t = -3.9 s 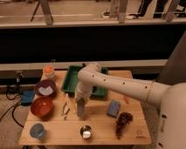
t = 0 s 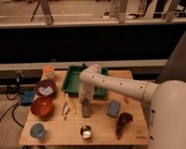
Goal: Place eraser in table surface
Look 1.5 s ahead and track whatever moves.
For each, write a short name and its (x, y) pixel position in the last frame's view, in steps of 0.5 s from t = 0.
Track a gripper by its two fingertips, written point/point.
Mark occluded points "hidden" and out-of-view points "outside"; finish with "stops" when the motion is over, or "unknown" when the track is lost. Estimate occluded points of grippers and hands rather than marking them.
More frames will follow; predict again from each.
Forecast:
robot's right gripper: (85, 104)/(79, 104) (85, 103)/(80, 103) (90, 105)/(78, 105) (95, 106)/(76, 105)

